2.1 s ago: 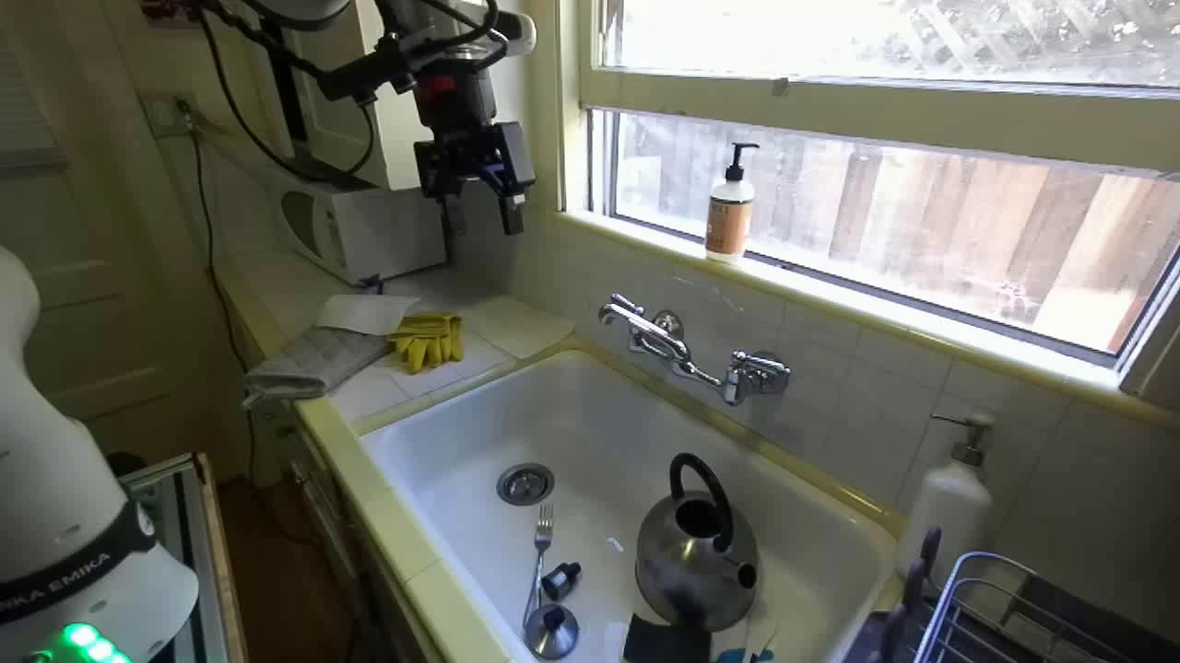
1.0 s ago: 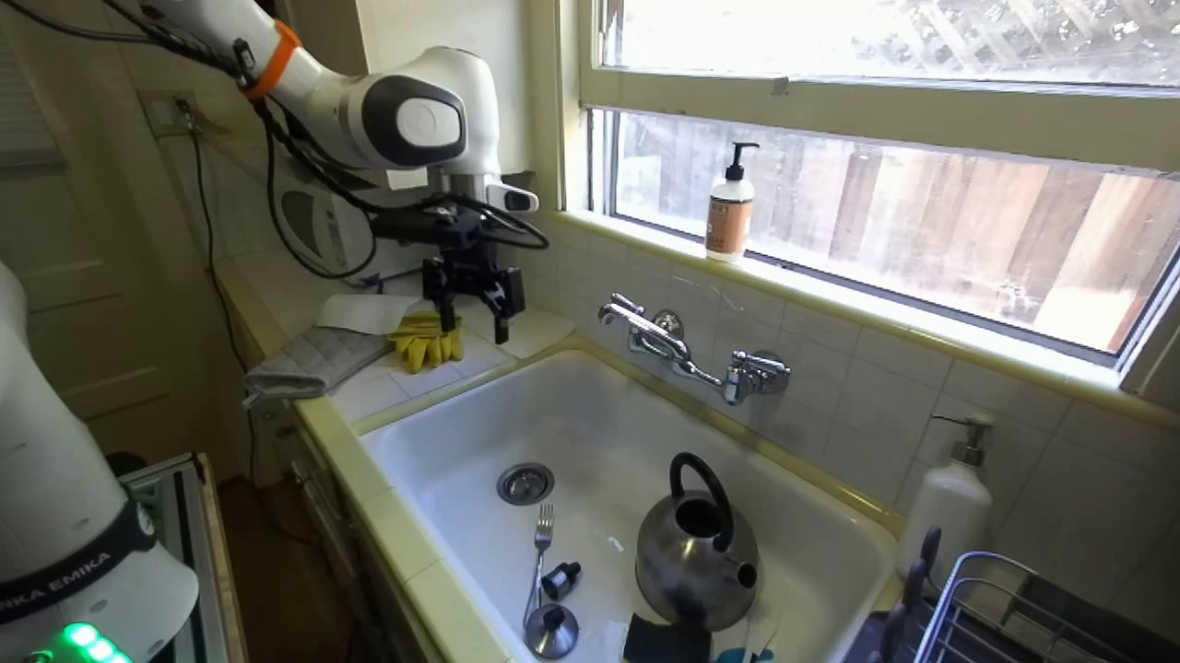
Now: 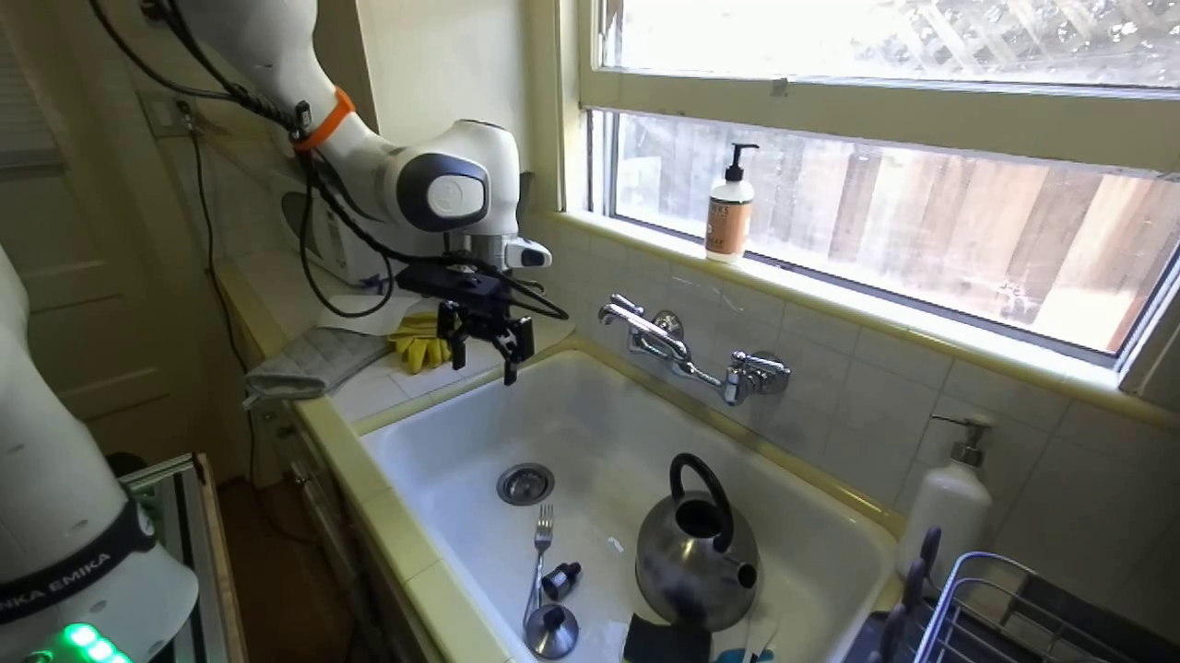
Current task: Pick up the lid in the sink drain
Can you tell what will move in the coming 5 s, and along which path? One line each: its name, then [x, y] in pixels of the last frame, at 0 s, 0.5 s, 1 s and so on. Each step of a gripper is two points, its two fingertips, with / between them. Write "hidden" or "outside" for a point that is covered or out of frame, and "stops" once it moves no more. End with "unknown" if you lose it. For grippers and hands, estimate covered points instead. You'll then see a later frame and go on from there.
gripper: [510, 383]/[462, 369] [518, 421]/[473, 409] [523, 443]/[481, 428] [524, 450]/[487, 436] [517, 465]/[504, 460] [516, 474]/[516, 473] [523, 481]/[522, 481] [527, 484]/[526, 484] stops

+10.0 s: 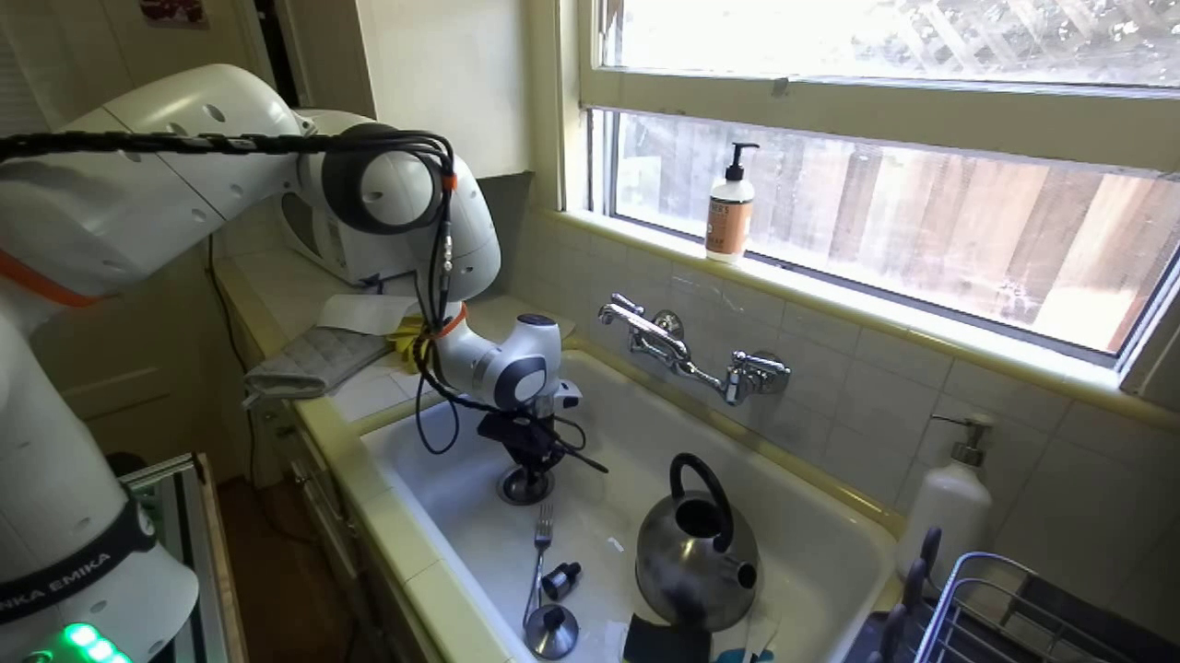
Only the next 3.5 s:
gripper: [533, 482]/[533, 482] [531, 482]/[531, 482] [531, 482]/[530, 482] [529, 481]/[529, 481] [519, 473]/[519, 473] [528, 461]/[509, 452] [526, 458]/[496, 435] [519, 453]/[489, 430]

